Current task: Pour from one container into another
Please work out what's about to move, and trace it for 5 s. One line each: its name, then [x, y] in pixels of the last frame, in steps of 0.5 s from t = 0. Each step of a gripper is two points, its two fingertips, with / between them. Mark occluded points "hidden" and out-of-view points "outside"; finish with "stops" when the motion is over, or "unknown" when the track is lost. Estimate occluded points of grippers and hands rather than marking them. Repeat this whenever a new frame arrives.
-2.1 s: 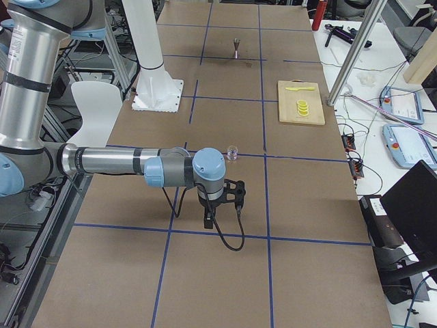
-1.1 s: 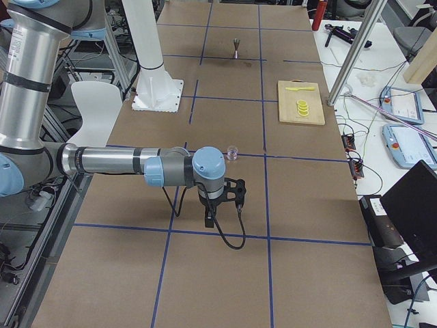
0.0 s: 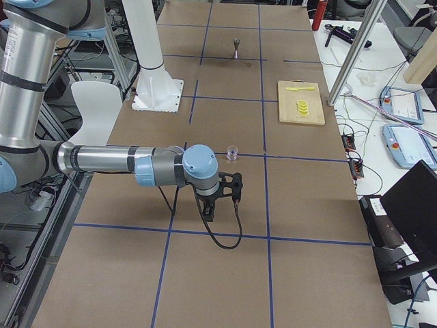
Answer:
robot's left gripper: outside/[232, 2] outside/[233, 2] [237, 0]/[234, 3] [239, 11]/[237, 14] [240, 23]/[238, 26] [241, 27]/[240, 31] [237, 29]/[236, 35] [233, 35]/[232, 42] [232, 41]/[231, 48] [233, 46]/[232, 53] [233, 50]/[233, 57]
robot's right gripper: [213, 192]/[211, 216] [213, 191]/[211, 215] [215, 195]/[214, 219] [214, 193]/[214, 217] [212, 183]/[213, 206] [213, 177]/[214, 200] stops

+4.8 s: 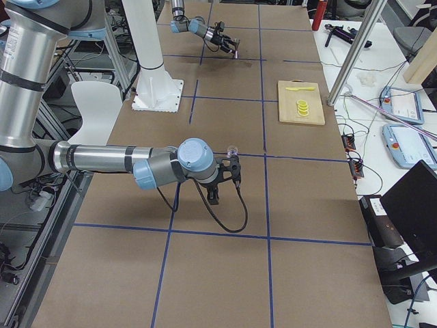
robot's left gripper: [233, 49]/[232, 56] [233, 51]/[233, 57] [234, 52]/[233, 57] [234, 52]/[234, 57] [234, 54]/[234, 56] [235, 52]/[235, 54] [236, 50]/[236, 52] [237, 49]/[237, 50] [237, 46]/[237, 47] [237, 47]/[236, 48] [235, 50]/[235, 51]

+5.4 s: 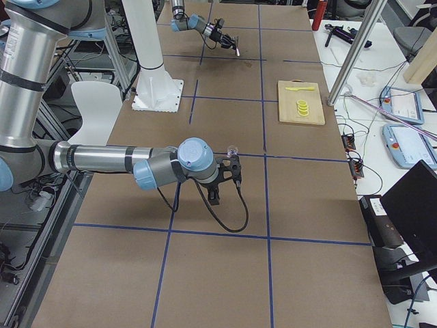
steel jigger: [237, 46] [236, 46] [235, 47] [234, 48] [233, 50] [233, 54] [232, 56] stops
robot's left gripper: [234, 51]/[233, 53] [233, 51]/[232, 52] [232, 51]/[232, 53] [231, 52]/[231, 53] [229, 53]/[228, 54] [229, 59]/[228, 60] [229, 62]/[228, 63] stops
robot's right gripper: [214, 174]/[217, 198] [214, 174]/[217, 198] [214, 174]/[217, 198] [214, 174]/[217, 198] [215, 174]/[217, 197] [215, 173]/[218, 196] [215, 172]/[219, 195] [220, 166]/[225, 186] [227, 158]/[230, 177] [227, 151]/[230, 168] [223, 145]/[225, 162]

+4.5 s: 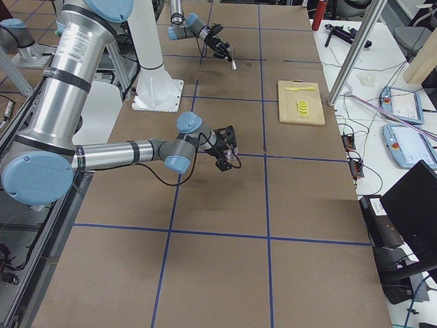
small clear glass cup: [232, 153] [232, 153] [232, 153] [232, 153] [232, 153] [232, 153] [232, 153] [232, 153] [232, 153] [233, 149] [233, 141]
robot's right gripper: [227, 150]/[229, 168] [223, 145]/[225, 161] [219, 141]/[221, 157] [221, 140]/[222, 154] [224, 139]/[224, 153] [225, 141]/[225, 155] [226, 143]/[227, 156] [232, 144]/[232, 157] [234, 147]/[234, 159] [235, 152]/[235, 159] [236, 139]/[237, 146]

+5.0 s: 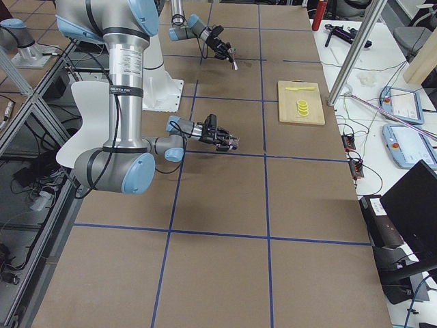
steel jigger: [234, 59] [233, 66] [233, 73] [232, 79] [231, 81] [232, 83] [232, 85] stops
small clear glass cup: [234, 143] [233, 125] [233, 107] [232, 90] [231, 76] [230, 74] [230, 73] [231, 73] [232, 72] stops
robot's left gripper: [231, 64]/[230, 65] [230, 71]/[228, 73] [230, 79]/[228, 80] [230, 83]/[228, 85] [230, 85]/[228, 86] [230, 86]/[227, 88] [230, 90]/[228, 91] stops
robot's right gripper: [236, 141]/[237, 147] [237, 122]/[238, 129] [236, 107]/[237, 113] [234, 89]/[236, 95] [233, 77]/[235, 81] [230, 77]/[233, 79] [230, 76]/[233, 77] [231, 76]/[234, 76] [233, 75]/[236, 74] stops

